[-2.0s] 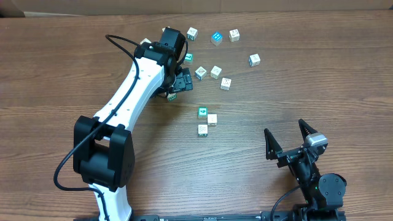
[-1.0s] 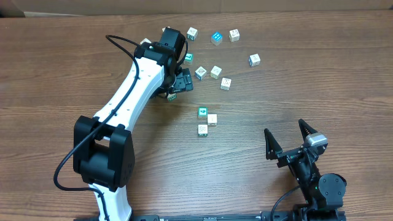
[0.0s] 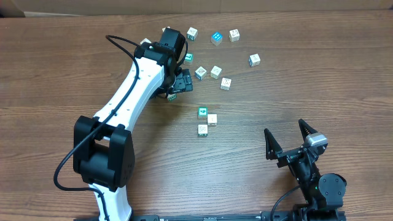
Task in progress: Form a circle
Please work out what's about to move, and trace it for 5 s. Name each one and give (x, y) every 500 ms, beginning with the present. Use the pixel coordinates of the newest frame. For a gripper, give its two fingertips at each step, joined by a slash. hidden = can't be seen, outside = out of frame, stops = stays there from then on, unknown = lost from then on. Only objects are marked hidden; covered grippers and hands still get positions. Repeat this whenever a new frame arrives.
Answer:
robot's left gripper: (156, 94)/(184, 88) (156, 94)/(184, 88) (156, 94)/(184, 88) (156, 94)/(184, 88) (156, 94)/(184, 88) (157, 92)/(182, 86) (155, 79)/(179, 74) (151, 70)/(172, 65) (155, 88)/(174, 83) (159, 91)/(172, 87) (161, 91)/(172, 87)

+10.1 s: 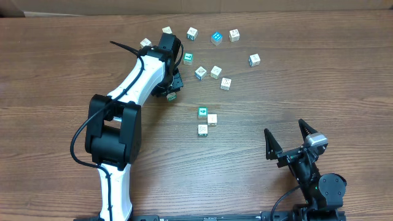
wooden letter block with green side: (171, 96) (171, 96) (171, 95) (171, 96) (170, 98) (168, 101) (170, 106) (175, 114) (180, 122) stops
robot's left gripper: (165, 93)/(172, 90) (165, 93)/(172, 90) (166, 92)/(172, 90) (165, 92)/(172, 90) (165, 93)/(172, 90) (167, 96)/(172, 95) (162, 104)/(167, 103) (166, 113)/(171, 112) (177, 119)/(183, 118) (178, 118)/(184, 117) (174, 118)/(188, 117)

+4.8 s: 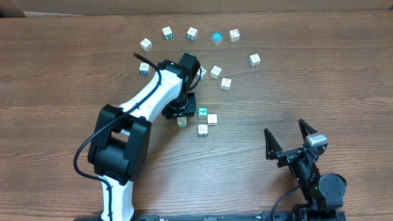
wooden letter block with green side: (182, 122) (182, 122) (186, 123) (186, 123) (186, 123) (186, 123) (187, 124) (187, 126) stops
robot's left gripper: (175, 118)/(187, 117) (176, 118)/(186, 117) (181, 120)/(190, 120) (178, 120)/(193, 119) (169, 114)/(185, 112) (175, 114)/(177, 113) (180, 118)/(183, 118) (182, 120)/(185, 119) (180, 120)/(182, 120) (178, 120)/(182, 120) (172, 129)/(173, 128)

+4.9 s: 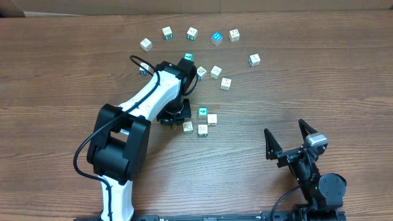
robot's left gripper: (172, 126)/(175, 125) (179, 133)/(179, 133) (181, 132)/(181, 132) (182, 129)/(183, 129) (186, 138)/(187, 138) (190, 134)/(190, 134) (190, 133)/(190, 133) (190, 134)/(190, 134) (181, 126)/(181, 126) (182, 125)/(182, 125) (185, 124)/(185, 124)

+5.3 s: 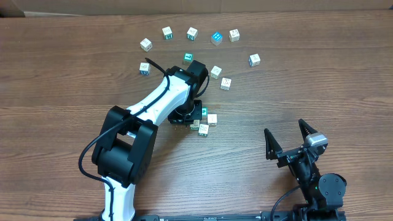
robot's left gripper: (187, 124)/(187, 124) (185, 124)/(185, 124) (188, 122)/(188, 122) (203, 141)/(203, 141) (206, 138)/(206, 138) (205, 142)/(205, 142) (206, 139)/(206, 139) (207, 138)/(207, 138) (216, 123)/(216, 123) (179, 100)/(179, 99) (143, 105)/(167, 98)

